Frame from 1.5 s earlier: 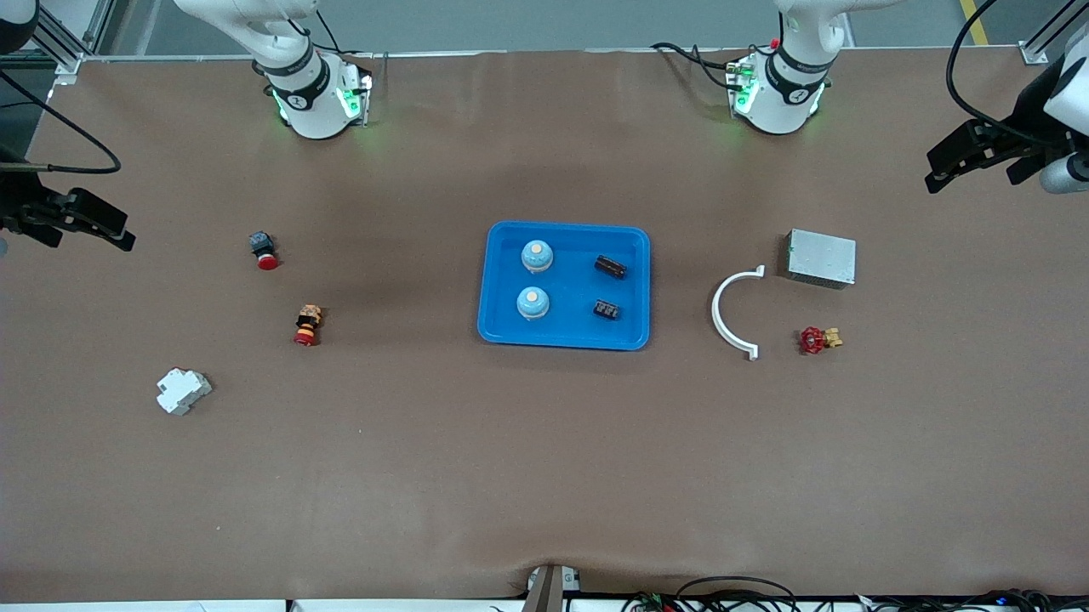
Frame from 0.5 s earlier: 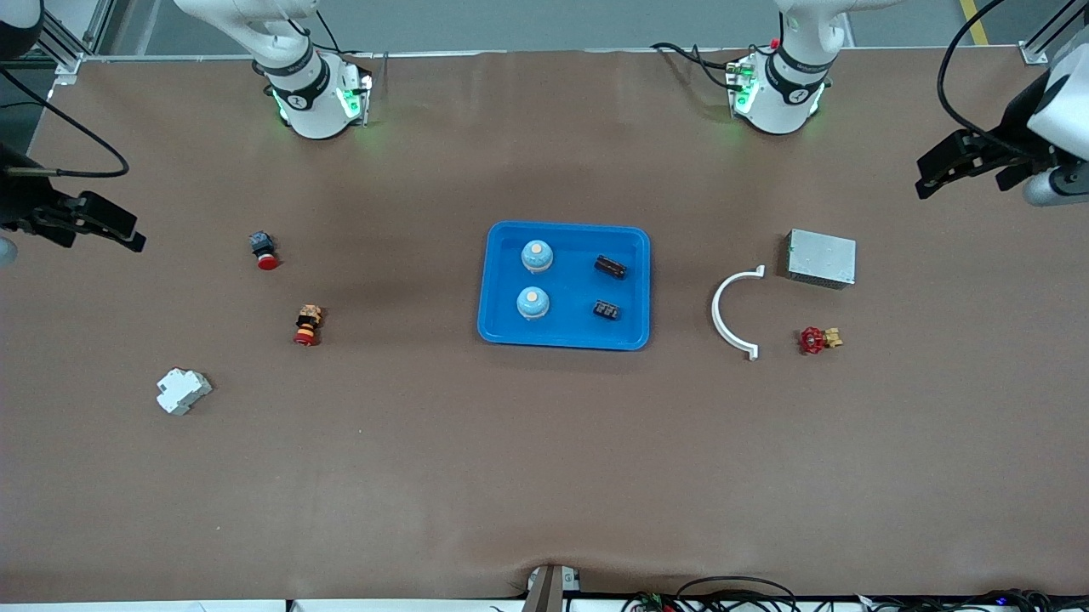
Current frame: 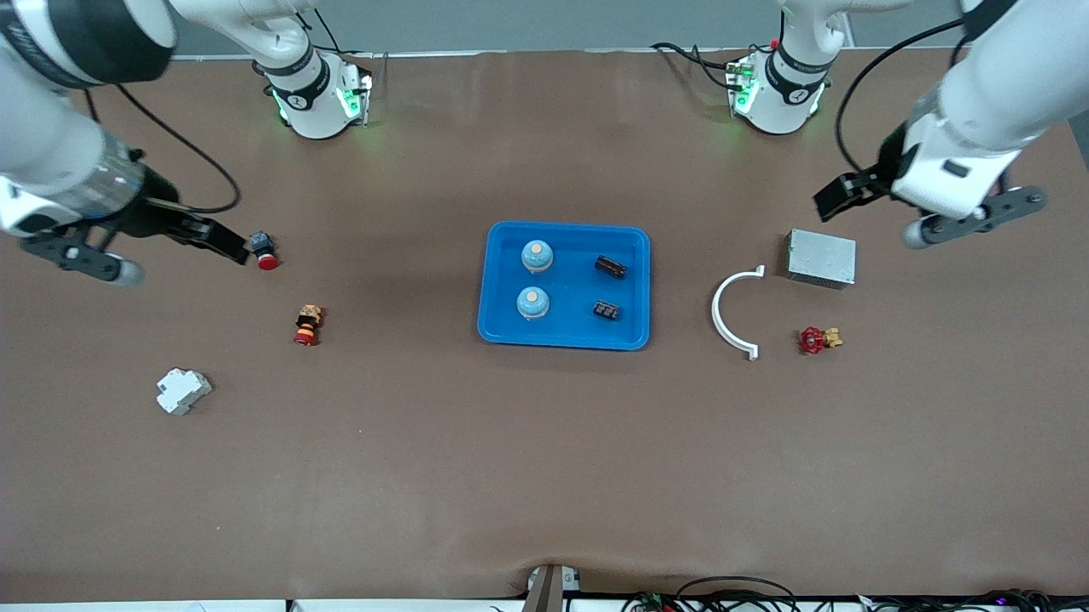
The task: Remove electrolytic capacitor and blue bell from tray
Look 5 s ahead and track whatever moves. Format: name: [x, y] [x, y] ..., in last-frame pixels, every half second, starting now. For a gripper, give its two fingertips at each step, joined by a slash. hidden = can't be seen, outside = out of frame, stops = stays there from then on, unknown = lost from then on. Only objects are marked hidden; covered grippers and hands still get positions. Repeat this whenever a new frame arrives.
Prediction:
robot's left gripper: [822, 216]/[885, 195] [764, 237]/[816, 207] [691, 270]/[728, 232] [641, 282]/[671, 245] [622, 284]/[646, 249] [615, 287]/[632, 256] [608, 281]/[622, 253] [604, 280]/[615, 257] [609, 282]/[615, 271] [665, 290]/[671, 277] [742, 304]/[748, 291]
robot's right gripper: [192, 240]/[245, 258] [321, 243]/[365, 269] [425, 267]/[461, 297] [480, 280]/[512, 309] [497, 283]/[528, 312] [506, 286]/[535, 316] [513, 285]/[541, 314] [516, 287]/[543, 317] [517, 291]/[544, 319] [523, 297]/[541, 317] [517, 288]/[537, 309]

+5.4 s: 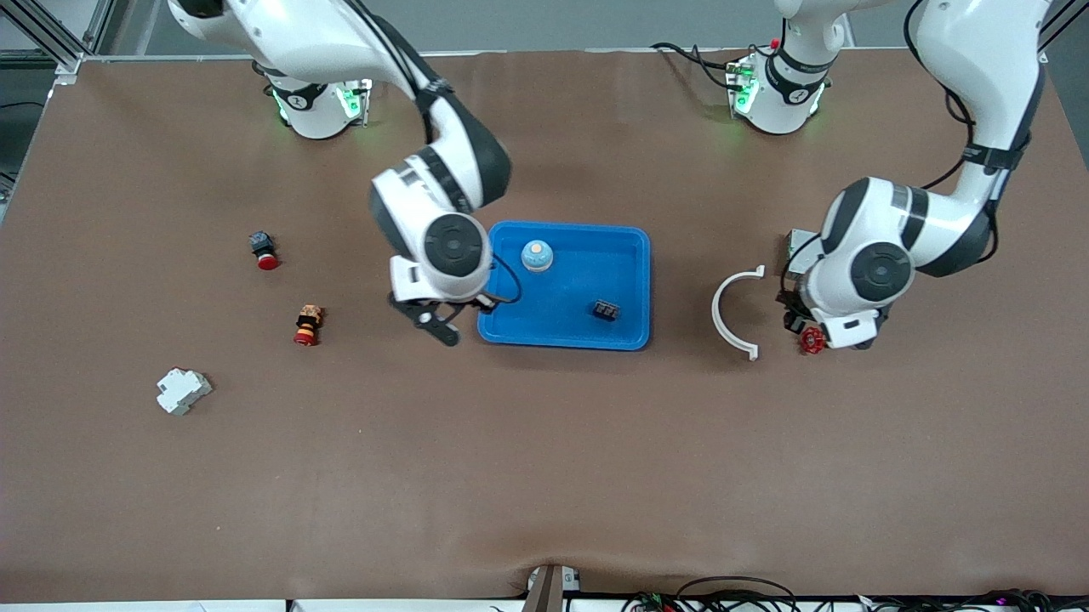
blue bell: hidden [352, 294] [293, 301] [256, 309] [239, 309] [243, 316] [251, 322] stops
robot's left gripper: [790, 309]/[796, 295] [783, 316]/[789, 303] [770, 318]/[777, 304] [769, 336]/[788, 299] [736, 346]/[759, 307] [673, 335]/[697, 297] [615, 322]/[634, 284] [602, 323]/[617, 289] [602, 315]/[609, 300] [630, 327]/[634, 312] [721, 326]/[727, 309]
robot's right gripper: [449, 280]/[475, 299] [343, 293]/[375, 307] [273, 303]/[306, 312] [236, 313]/[267, 317] [221, 314]/[251, 317] [223, 318]/[252, 322] [234, 325]/[261, 329] [237, 328]/[264, 332] [226, 327]/[266, 334] [220, 329]/[262, 335] [226, 310]/[271, 323]

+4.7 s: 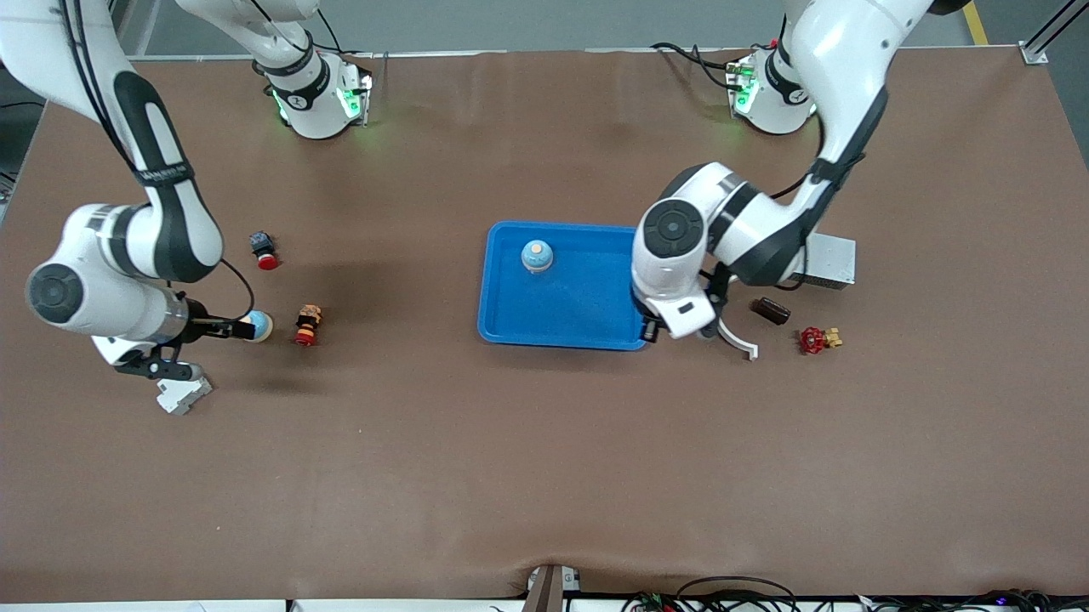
blue bell: [536, 255] [536, 255] [536, 255] [536, 255] [536, 255] [536, 255] [536, 255] [538, 256] [540, 257] [530, 263] [511, 272]
black electrolytic capacitor: hidden hidden hidden [883, 332] [878, 340] [872, 349] [867, 357] [866, 359] [866, 359] hidden [866, 359]
robot's left gripper: [653, 327]/[657, 311] [751, 327]/[758, 310] [830, 329]/[838, 313] [874, 330]/[885, 316] [889, 344]/[900, 332] [876, 355]/[887, 343] [866, 363]/[883, 344] [864, 371]/[893, 339] [849, 372]/[879, 338] [833, 353]/[871, 319] [876, 344]/[928, 318]
robot's right gripper: [206, 328]/[251, 334] [261, 299]/[305, 315] [361, 253]/[403, 276] [441, 235]/[478, 261] [488, 239]/[520, 265] [504, 240]/[536, 265] [517, 242]/[548, 267] [522, 243]/[552, 268] [529, 250]/[549, 266] [532, 251]/[552, 268] [499, 258]/[521, 277]

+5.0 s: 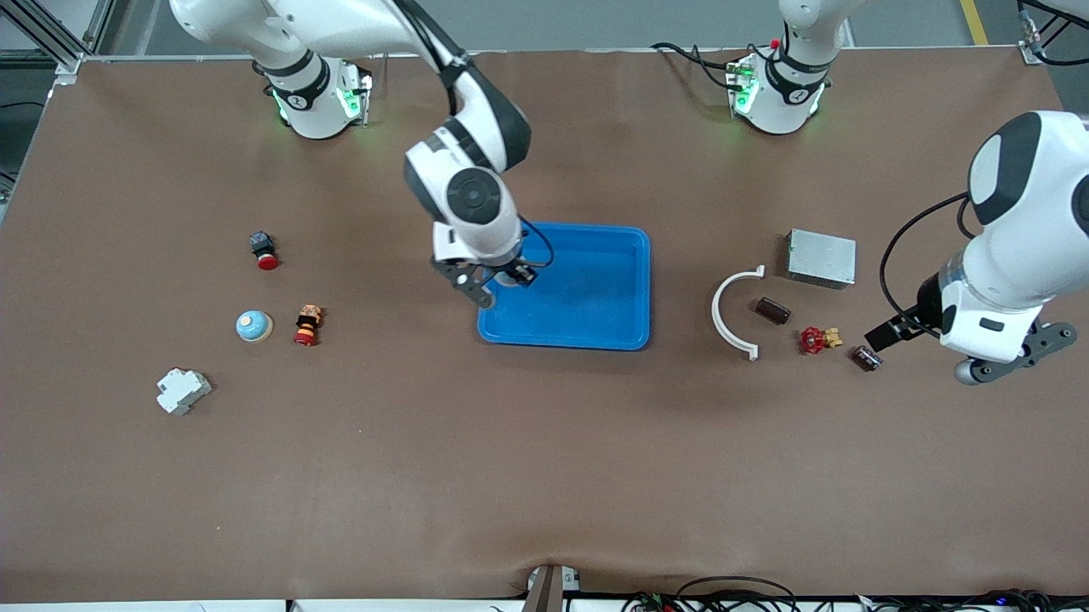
blue bell: [511, 272] [422, 299] [334, 326] [246, 353] [243, 363] [241, 372] [238, 381] [241, 384] [237, 386] stops
robot's left gripper: [876, 344]/[929, 319] [914, 333]/[978, 319] [912, 289]/[983, 275] [930, 230]/[1005, 219] [935, 209]/[1010, 198] [946, 199]/[1021, 186] stops
robot's right gripper: [496, 259]/[519, 277] [384, 297]/[411, 312] [288, 329]/[318, 339] [224, 350]/[254, 357] [215, 366]/[244, 372] [219, 375]/[248, 380] [218, 379]/[245, 384] [220, 382]/[248, 387] [215, 386]/[242, 391] [201, 385]/[242, 395] [206, 384]/[248, 392]

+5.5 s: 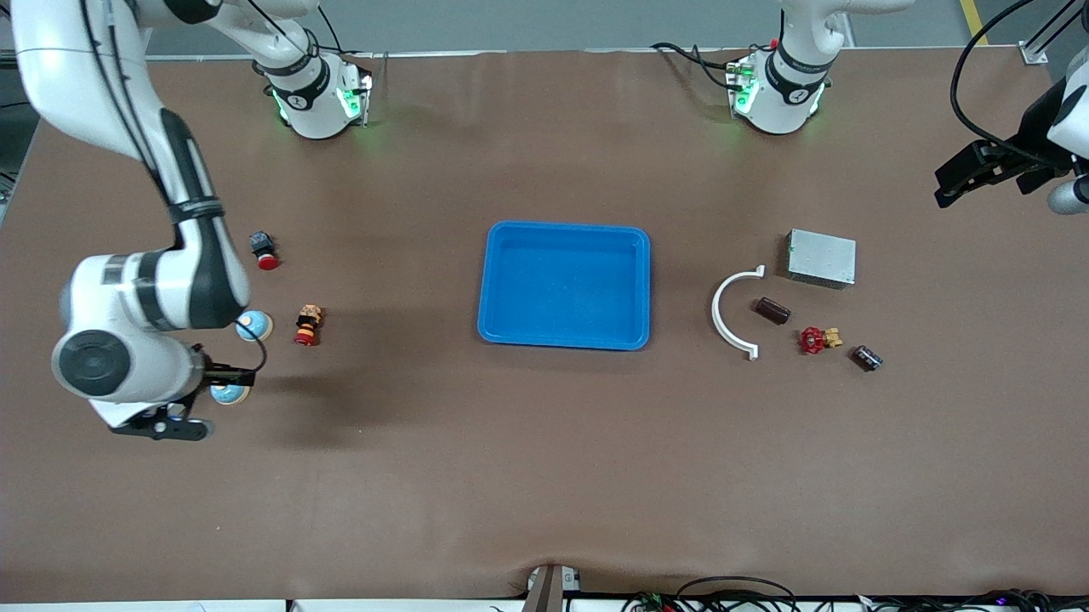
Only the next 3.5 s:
robot's right gripper: [188, 371]/[243, 377] [177, 325]/[240, 332] [105, 265]/[171, 273] [63, 268]/[130, 277] [63, 243]/[130, 251] [60, 228]/[127, 236] stops

